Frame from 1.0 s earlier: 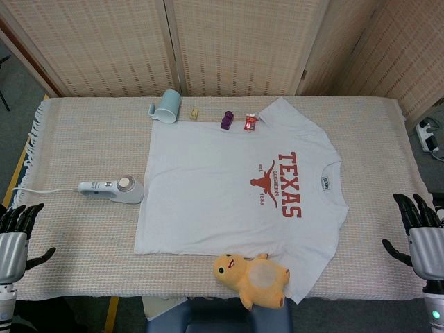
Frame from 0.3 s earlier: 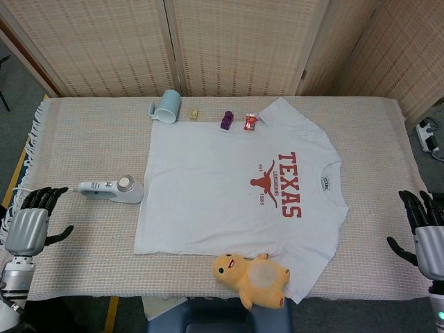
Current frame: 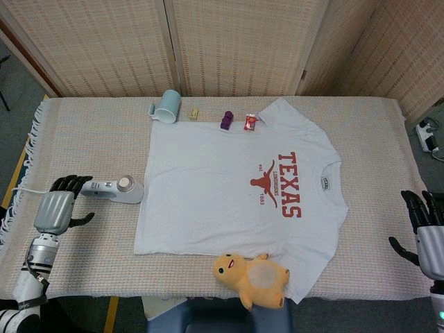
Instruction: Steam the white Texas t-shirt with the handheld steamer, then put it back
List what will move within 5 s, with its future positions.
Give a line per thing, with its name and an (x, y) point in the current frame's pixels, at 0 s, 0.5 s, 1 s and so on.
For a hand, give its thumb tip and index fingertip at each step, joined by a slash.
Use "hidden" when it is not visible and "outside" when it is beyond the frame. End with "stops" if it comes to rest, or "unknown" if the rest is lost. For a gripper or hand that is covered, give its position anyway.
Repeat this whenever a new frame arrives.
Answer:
white handheld steamer: (114, 191) (114, 191) (114, 191) (114, 191) (114, 189) (107, 177) (143, 188) (181, 198) (192, 199) (176, 191) (160, 179)
left robot hand: (94, 213)/(92, 177) (105, 202)/(106, 169) (105, 193)/(106, 165) (107, 191)/(106, 177) (108, 191)/(107, 178) (101, 183)/(98, 168) (133, 193)/(133, 177) (170, 199)/(173, 184) (182, 199)/(186, 185) (168, 191)/(170, 178) (152, 183)/(152, 169)
right robot hand: (389, 237)/(402, 191) (389, 237)/(401, 190) (391, 238)/(403, 191) (390, 239)/(402, 193) (388, 240)/(400, 194) (349, 239)/(339, 206) (318, 245)/(298, 223) (309, 249)/(287, 231) (311, 249)/(290, 231) stops

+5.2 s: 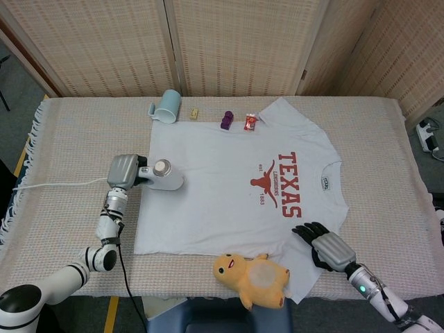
white handheld steamer: (154, 175) (188, 188) (179, 186) (149, 178) (160, 200) (180, 225) (162, 217) (119, 199) (102, 195) stops
left robot hand: (146, 180)/(145, 165) (180, 189)/(181, 175) (171, 188)/(173, 175) (141, 182)/(141, 168) (151, 200)/(154, 186) (171, 221)/(178, 209) (154, 216)/(158, 203) (111, 202)/(110, 187) (95, 200)/(93, 177) (95, 207)/(91, 168) (94, 214)/(87, 171)
right robot hand: (313, 248)/(292, 230) (316, 251)/(294, 232) (316, 252)/(294, 233) (313, 253)/(292, 234) (312, 253)/(291, 234) (315, 253)/(293, 234) (314, 253)/(293, 234) (313, 252)/(291, 232) (317, 252)/(300, 224) (323, 254)/(312, 216) (333, 248)/(323, 208)

